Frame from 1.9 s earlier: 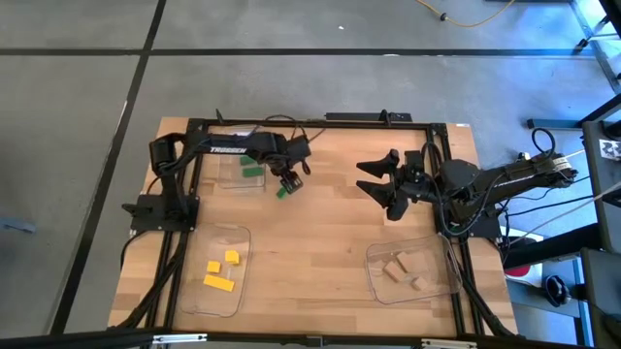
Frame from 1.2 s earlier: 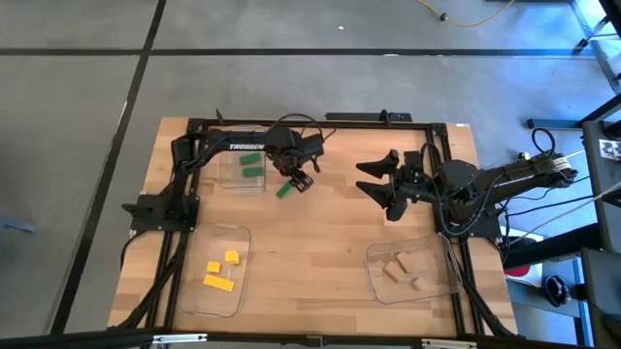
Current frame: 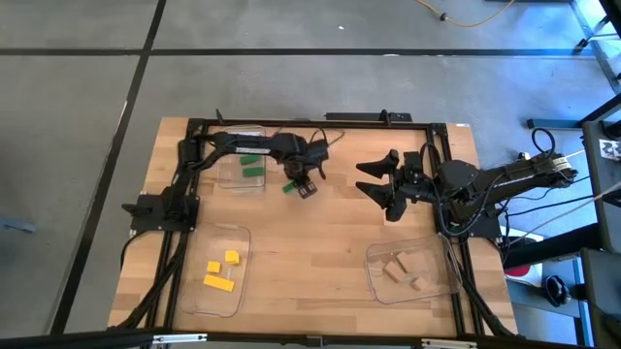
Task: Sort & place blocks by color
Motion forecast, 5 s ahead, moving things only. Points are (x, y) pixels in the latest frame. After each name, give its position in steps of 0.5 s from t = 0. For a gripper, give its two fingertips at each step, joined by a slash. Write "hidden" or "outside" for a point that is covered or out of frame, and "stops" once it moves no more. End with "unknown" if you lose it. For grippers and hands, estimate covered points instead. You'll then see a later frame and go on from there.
green rectangular block: (291, 185) (325, 167) (296, 175) (286, 178) (272, 167) (249, 149) (251, 164) (247, 164) stops
robot's left gripper: (297, 182)/(299, 185) (330, 159)/(331, 163) (290, 172)/(289, 177) (286, 169)/(286, 174) (287, 171)/(286, 176) (253, 151)/(253, 157) (248, 159)/(245, 162) (249, 167)/(245, 169) (255, 164)/(248, 169) (268, 138)/(267, 148) (262, 137)/(262, 147)

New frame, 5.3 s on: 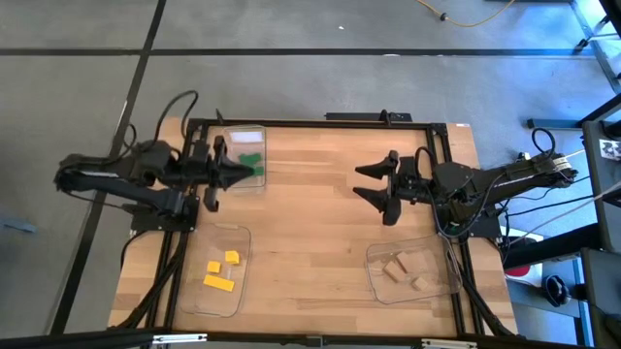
robot's left gripper: (255, 169)/(255, 170) (233, 176)/(233, 176) (236, 191)/(236, 191) (247, 198)/(247, 198) stops
robot's right gripper: (354, 189)/(356, 170) (354, 190)/(355, 172) (355, 190)/(354, 175) (359, 198)/(358, 184) (405, 213)/(405, 213) (400, 215)/(400, 215) (390, 204)/(390, 203) stops

